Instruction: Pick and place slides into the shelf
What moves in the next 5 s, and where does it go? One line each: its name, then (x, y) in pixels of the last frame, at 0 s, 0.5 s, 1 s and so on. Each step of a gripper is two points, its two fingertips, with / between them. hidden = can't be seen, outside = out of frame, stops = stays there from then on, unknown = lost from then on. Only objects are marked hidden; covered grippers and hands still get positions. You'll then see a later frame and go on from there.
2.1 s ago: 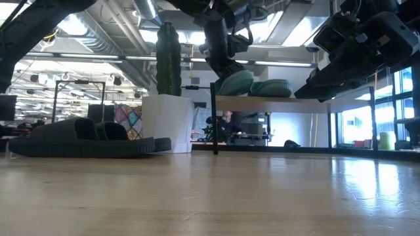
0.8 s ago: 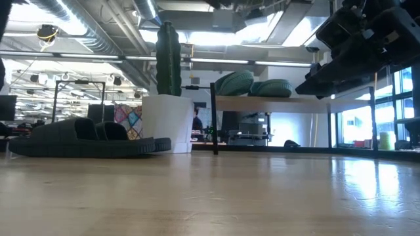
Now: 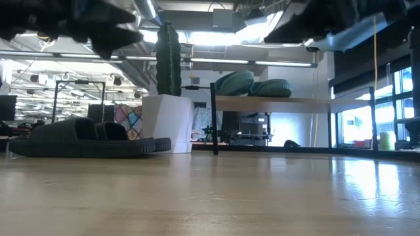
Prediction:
robot's left gripper: (144, 37)/(136, 20) (138, 49)/(130, 37) (138, 51)/(130, 39) (137, 55)/(129, 45) (136, 59)/(128, 49) (136, 59)/(128, 49) (136, 62)/(127, 53) (135, 64)/(127, 55) (135, 65)/(126, 57) (134, 70)/(125, 62) (139, 62)/(132, 54)
robot's right gripper: (269, 36)/(264, 40) (255, 49)/(251, 41) (241, 84)/(232, 72) (243, 86)/(236, 74) (240, 84)/(238, 80) (237, 82)/(236, 80) (235, 86)/(234, 84) (236, 89)/(234, 81) (240, 63)/(237, 50) (308, 10)/(300, 15) (405, 20)/(379, 25)

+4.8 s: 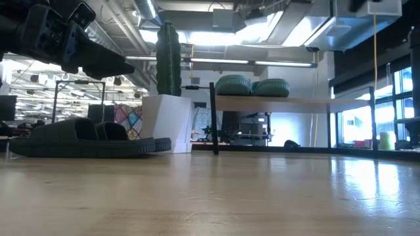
robot's left gripper: (134, 69)/(125, 62) (168, 54)/(165, 43) (218, 71)/(226, 66) (217, 80)/(226, 77) (215, 83)/(226, 80) (216, 82)/(226, 79) (229, 83)/(239, 81) (226, 93)/(236, 91) (226, 105)/(231, 100) (220, 106)/(221, 100) (219, 104)/(218, 97)
robot's right gripper: (378, 2)/(356, 13) (411, 57)/(388, 51) (418, 49)/(390, 41) outside/(389, 38) (416, 45)/(387, 36) (416, 45)/(387, 36) (418, 44)/(388, 36) outside/(396, 35) outside outside outside

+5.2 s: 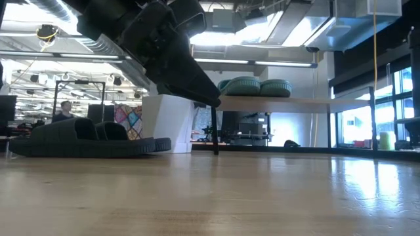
black slide sandal: hidden hidden hidden hidden hidden hidden (394, 80) (365, 82) (335, 83) (348, 117) (346, 121)
black slide sandal: hidden hidden hidden hidden hidden (412, 160) (388, 155) stops
robot's left gripper: (219, 104)/(217, 97) (218, 104)/(215, 97) (218, 104)/(215, 97) (218, 104)/(215, 97) (218, 104)/(215, 97) (215, 107)/(212, 101) (200, 116)/(192, 112) (187, 118)/(170, 113) (177, 117)/(154, 113) (181, 117)/(163, 116) (182, 117)/(164, 116)
robot's right gripper: outside outside outside outside outside outside (367, 32)/(366, 31) (276, 52)/(276, 52) (303, 82)/(303, 82) (329, 115)/(329, 115) (326, 119)/(326, 119)

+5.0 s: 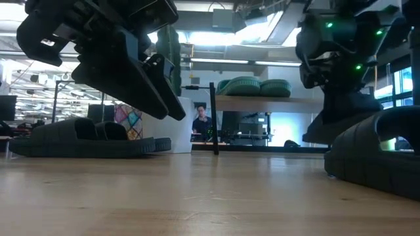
black slide sandal: (346, 121) (345, 127) (349, 137) (352, 142) stops
robot's left gripper: (182, 117)/(164, 116) (182, 116)/(166, 116) (184, 115)/(170, 116) (187, 116)/(176, 117) (182, 121)/(172, 126) (187, 120)/(177, 126) stops
robot's right gripper: (326, 119)/(326, 119) (324, 122)/(324, 121) (329, 134)/(329, 134) (333, 135)/(333, 135) (333, 137)/(332, 135) (338, 142)/(332, 135) (337, 131)/(329, 121) (374, 101)/(358, 107) (408, 124)/(387, 129) (417, 138)/(395, 142) (413, 152)/(394, 154)

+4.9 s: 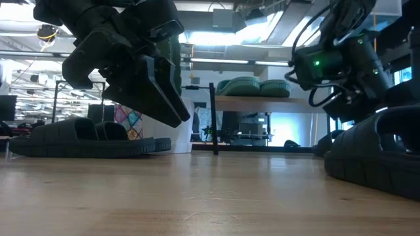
black slide sandal: (352, 144) (346, 144) (341, 145) stops
robot's right gripper: (418, 152)/(398, 153) (392, 153)/(381, 152) (384, 152)/(376, 152) (379, 146)/(368, 147) (401, 140)/(382, 144) (406, 146)/(383, 150) (389, 152)/(368, 153) (389, 141)/(369, 143) (322, 103)/(311, 107) (345, 48)/(324, 57) outside/(387, 81)

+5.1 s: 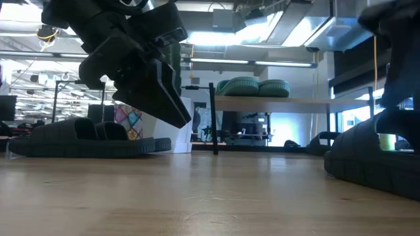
black slide sandal: (388, 155) (386, 156) (384, 156) (386, 157) (386, 157) (370, 142) (350, 123) (334, 110) (334, 123) (328, 138) (325, 140)
robot's right gripper: outside/(390, 107) outside/(380, 116) (415, 125)/(378, 109) outside/(401, 120) outside/(390, 120) (404, 132)/(387, 124) (366, 106)/(366, 106) (309, 93)/(309, 93) (318, 112)/(318, 112) (313, 127)/(313, 127) (311, 131)/(311, 131)

